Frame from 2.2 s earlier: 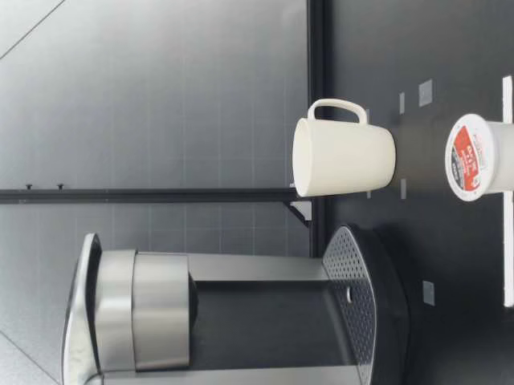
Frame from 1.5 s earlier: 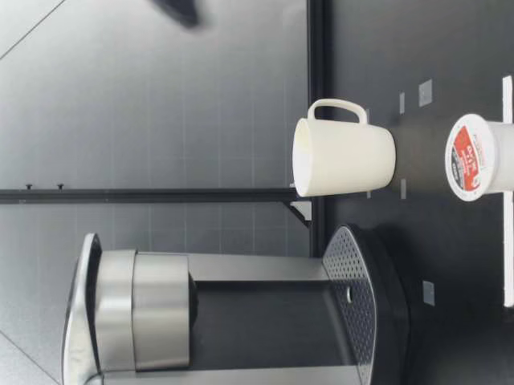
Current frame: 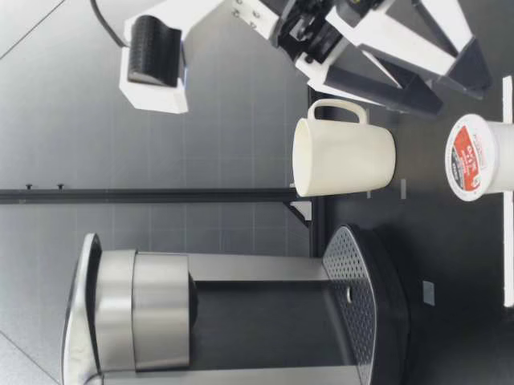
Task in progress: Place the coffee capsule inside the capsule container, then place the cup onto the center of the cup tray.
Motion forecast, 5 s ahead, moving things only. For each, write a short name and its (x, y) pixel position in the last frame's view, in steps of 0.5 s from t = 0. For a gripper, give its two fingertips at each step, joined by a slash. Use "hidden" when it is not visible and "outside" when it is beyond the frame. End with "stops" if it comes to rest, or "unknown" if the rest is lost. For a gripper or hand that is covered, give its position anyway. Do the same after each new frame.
white coffee capsule with red label: (484, 157) (484, 157) (486, 161) (487, 165) (473, 160) (406, 132) (339, 105) (336, 90) (335, 88) (328, 93) (321, 98)
right gripper: (485, 91)/(438, 111) (501, 116)/(456, 132) (505, 145)/(466, 157) (508, 165)/(471, 175) (496, 163)/(462, 171) (408, 133)/(383, 140) (320, 103)/(303, 109) (314, 86)/(297, 95) (315, 83)/(298, 94) (308, 87)/(291, 97) (299, 92)/(284, 102)
left gripper: outside outside outside outside outside outside (72, 289)/(69, 294) (91, 278)/(87, 282) (98, 272)/(94, 275) (93, 271)/(89, 274) (85, 271)/(81, 274)

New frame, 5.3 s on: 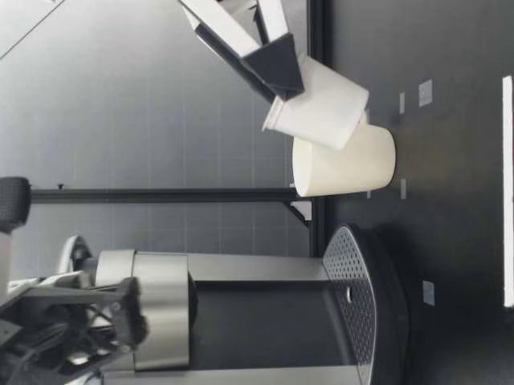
white coffee capsule with red label: (316, 101) (312, 105) (308, 108) (304, 111) (249, 136) (91, 174) (12, 197) (31, 236) (75, 264) (81, 265) (88, 271)
silver coffee machine lid with handle: (92, 313) (76, 315) (59, 318) (42, 321) (38, 324) stops
right gripper: (294, 95)/(279, 104) (290, 98)/(275, 106) (285, 101)/(271, 108) (281, 104)/(267, 110) (228, 123)/(218, 126) (75, 164)/(67, 163) (0, 188)/(2, 181) (11, 243)/(19, 226) (61, 273)/(64, 255) (71, 273)/(74, 257) (78, 284)/(81, 265)
left gripper: (80, 270)/(76, 274) (54, 283)/(51, 286) (27, 296)/(25, 299) (0, 309)/(0, 312) outside outside outside outside outside outside outside

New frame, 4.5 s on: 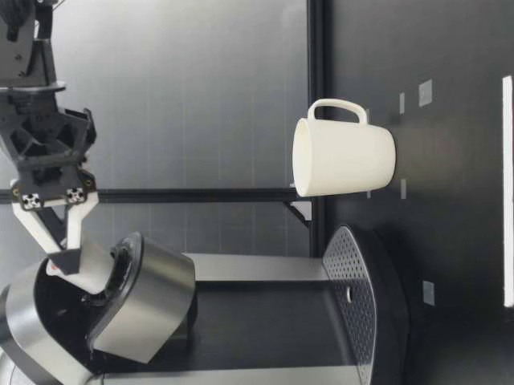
white coffee capsule with red label: (81, 265) (88, 271) (95, 274) (111, 281) (115, 283) (115, 283) (127, 294) hidden hidden hidden hidden
silver coffee machine lid with handle: (36, 325) (36, 325) (39, 324) (39, 323) (39, 323) (39, 323) (52, 319) (71, 315) (84, 314) (99, 313) (99, 313)
right gripper: (71, 273)/(74, 257) (78, 284)/(81, 265) (87, 287)/(89, 267) (90, 291)/(91, 264) (57, 253)/(60, 239) (10, 177)/(10, 170) (0, 151)/(0, 146) (0, 136)/(0, 135) (0, 116)/(0, 114) (0, 103)/(0, 103) (33, 121)/(38, 116)
left gripper: outside outside outside outside outside outside outside outside (14, 325)/(19, 332) (48, 270)/(53, 274) (20, 281)/(24, 285)

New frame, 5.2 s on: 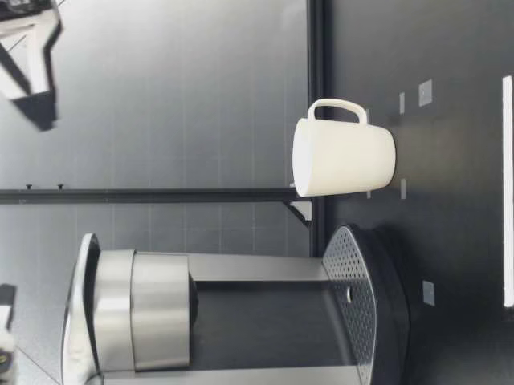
white mug: (343, 152) (343, 152) (343, 152) (343, 152) (343, 152) (343, 153) (343, 153) (340, 161) (325, 194) (309, 228) (298, 257)
right gripper: (47, 128)/(53, 121) (149, 100)/(142, 102) (240, 91)/(228, 99) (289, 97)/(275, 106) (313, 105)/(297, 112) (326, 110)/(312, 115) (331, 114)/(321, 117) (333, 123)/(326, 125) (320, 159)/(314, 159) (307, 194)/(302, 193) (298, 225)/(293, 222)

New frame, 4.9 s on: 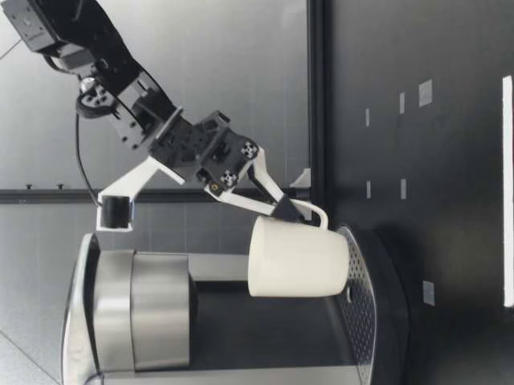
white mug: (297, 254) (302, 268) (304, 275) (305, 279) (306, 283) (307, 286) stops
right gripper: (297, 222)/(292, 220) (302, 235)/(297, 233) (305, 241)/(300, 239) (296, 218)/(292, 216) (285, 187)/(282, 186) (274, 156)/(271, 156) (247, 136)/(244, 135) (214, 118)/(212, 115) stops
left gripper: outside outside outside outside outside (12, 336)/(14, 340) (31, 324)/(33, 328) (54, 308)/(56, 313) (58, 308)/(59, 313) (62, 305)/(63, 310) (61, 303)/(62, 308)

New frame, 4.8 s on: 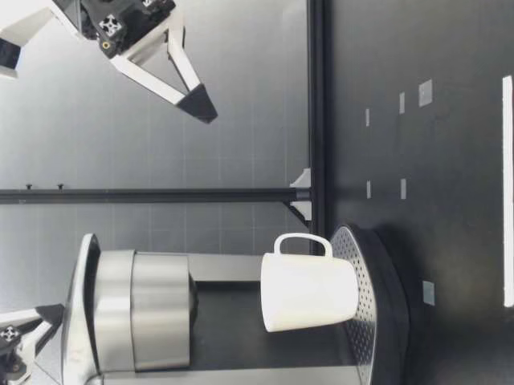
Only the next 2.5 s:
left gripper: (62, 306)/(63, 311) (61, 298)/(62, 303) (59, 290)/(61, 295) (62, 286)/(64, 291) (66, 284)/(67, 289) (66, 283)/(67, 288)

